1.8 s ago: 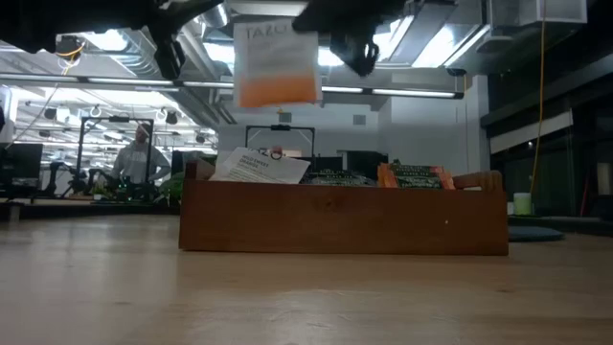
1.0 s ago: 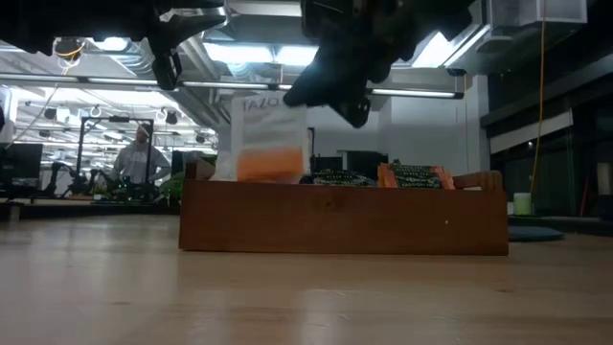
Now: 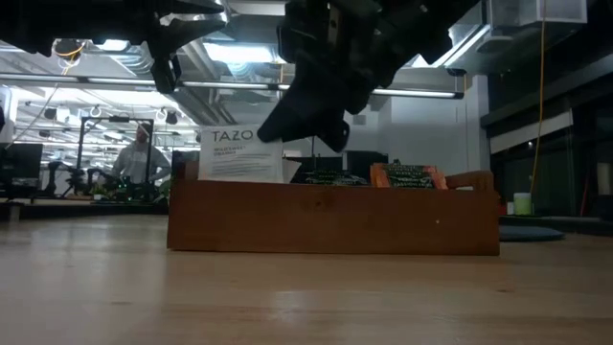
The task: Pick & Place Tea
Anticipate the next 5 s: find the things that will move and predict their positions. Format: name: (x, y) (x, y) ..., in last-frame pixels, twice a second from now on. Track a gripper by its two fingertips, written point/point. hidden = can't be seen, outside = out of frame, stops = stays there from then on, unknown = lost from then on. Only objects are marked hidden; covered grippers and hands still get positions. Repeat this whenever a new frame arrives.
robot's left gripper: (227, 25)/(225, 13) (227, 25)/(225, 13) (227, 27)/(225, 16) (226, 35)/(225, 23) (226, 38)/(225, 27) (226, 39)/(224, 27) (226, 39)/(224, 27) (226, 39)/(224, 28) (225, 42)/(224, 31) stops
robot's right gripper: (262, 139)/(262, 141) (267, 142)/(271, 154) (293, 109)/(297, 121) (315, 138)/(316, 139) (309, 164)/(310, 165) (293, 157)/(293, 158) (310, 169)/(311, 169) (300, 156)/(301, 157) (315, 157)/(315, 157) (310, 190)/(310, 190) (277, 161)/(277, 162)

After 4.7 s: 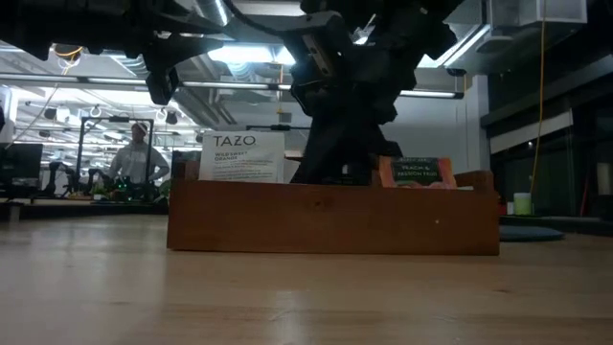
white and orange Tazo tea packet: (241, 179) (228, 178) (216, 177) stops
wooden tea box: (333, 215) (321, 215) (309, 215) stops
robot's left gripper: (225, 45)/(224, 34) (225, 45)/(224, 33) (224, 43)/(222, 31) (228, 54)/(227, 45) (267, 102)/(267, 102) (281, 99)/(281, 99) (280, 98)/(280, 97) (256, 128)/(256, 128) (254, 192)/(254, 192) (267, 218)/(267, 218) (256, 231)/(256, 231)
robot's right gripper: (303, 186)/(303, 186) (260, 140)/(261, 141) (278, 152)/(278, 152) (302, 109)/(302, 110) (339, 119)/(340, 121) (337, 33)/(339, 38) outside (331, 17)/(332, 23) (338, 116)/(340, 120) (327, 149)/(329, 152) (307, 165)/(317, 175)

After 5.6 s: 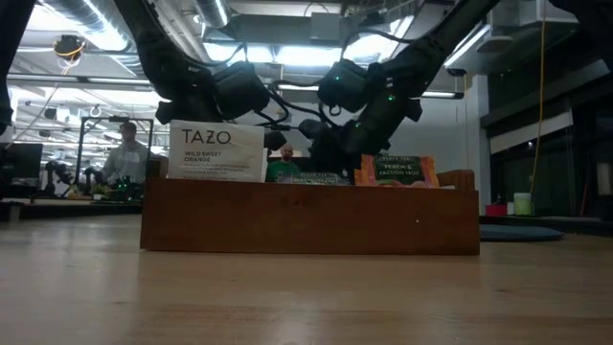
dark purple tea packet: hidden hidden hidden hidden hidden hidden (271, 123) (290, 100) (323, 62) (327, 100) (312, 145)
robot's left gripper: (258, 235)/(258, 235) (259, 235)/(259, 235) (257, 236)/(257, 236) (265, 231)/(265, 231) (267, 230)/(267, 230) (252, 211)/(252, 210) (230, 159)/(230, 159) (212, 138)/(212, 138) stops
robot's right gripper: (303, 203)/(320, 216) (300, 200)/(315, 214) (303, 206)/(321, 219) (299, 211)/(316, 227) (306, 220)/(311, 225) (306, 212)/(306, 212) (289, 145)/(289, 146) (310, 89)/(310, 90) (348, 55)/(348, 55) (352, 87)/(352, 87) (341, 123)/(341, 123)

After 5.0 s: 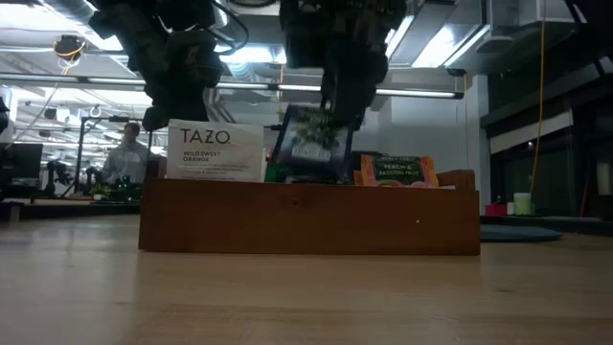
dark purple tea packet: (312, 145) (312, 162) (312, 180) (312, 195) stops
robot's left gripper: (209, 139)/(209, 138) (209, 139)/(209, 139) (209, 139)/(209, 139) (210, 138)/(210, 138) (232, 124)/(232, 124) (267, 103)/(267, 103) (275, 135)/(275, 135) (270, 165)/(270, 165) (269, 185)/(269, 185) (265, 199)/(265, 199) (258, 204)/(258, 204)
robot's right gripper: (341, 123)/(341, 123) (345, 155)/(345, 156) (338, 145)/(335, 159) (332, 110)/(329, 133) (331, 72)/(325, 95) (334, 69)/(329, 88) (316, 86)/(316, 99) (326, 107)/(330, 117) (352, 99)/(356, 111) (381, 62)/(385, 71) (386, 50)/(391, 60)

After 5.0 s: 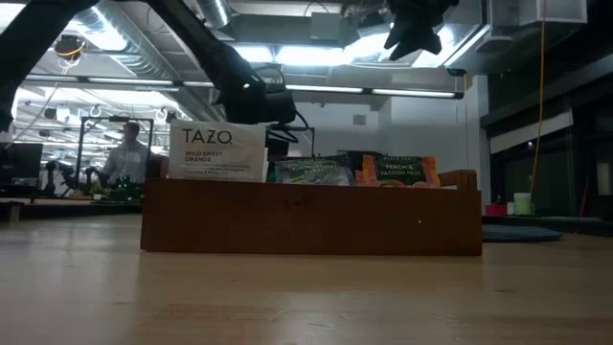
robot's left gripper: (258, 204)/(258, 204) (248, 221)/(248, 221) (228, 220)/(228, 220) (218, 223)/(218, 223) (209, 193)/(209, 193) (199, 171)/(199, 171) (180, 215)/(180, 215) (181, 229)/(181, 229) (207, 231)/(207, 231) (215, 228)/(215, 228) (220, 226)/(220, 226)
robot's right gripper: (386, 50)/(391, 60) (385, 49)/(390, 60) (385, 49)/(390, 60) (387, 45)/(391, 57) (397, 33)/(401, 46) (350, 59)/(354, 79) (305, 94)/(313, 113) (295, 137)/(305, 155) (261, 158)/(272, 177) (259, 193)/(270, 210) (250, 200)/(263, 214)

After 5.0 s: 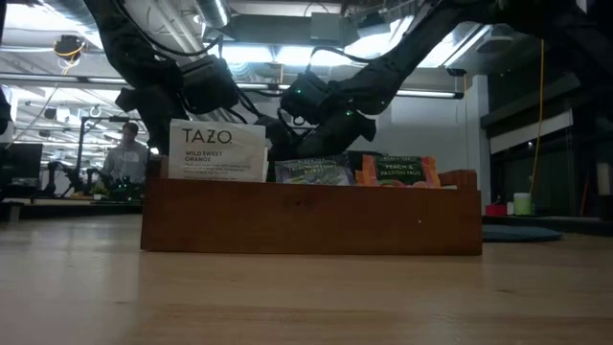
robot's left gripper: (220, 226)/(220, 226) (218, 227)/(218, 227) (220, 226)/(221, 225) (221, 225)/(221, 225) (218, 200)/(222, 197) (200, 181)/(212, 171) (200, 193)/(211, 175) (195, 194)/(203, 173) (207, 169)/(210, 156) (205, 158)/(205, 158) (224, 116)/(224, 115)
robot's right gripper: (250, 200)/(263, 214) (254, 202)/(266, 215) (253, 212)/(257, 217) (253, 212)/(254, 213) (259, 216)/(259, 217) (258, 207)/(258, 207) (256, 201)/(256, 201) (243, 178)/(243, 178) (232, 159)/(232, 159) (235, 156)/(237, 160) (266, 112)/(269, 118)

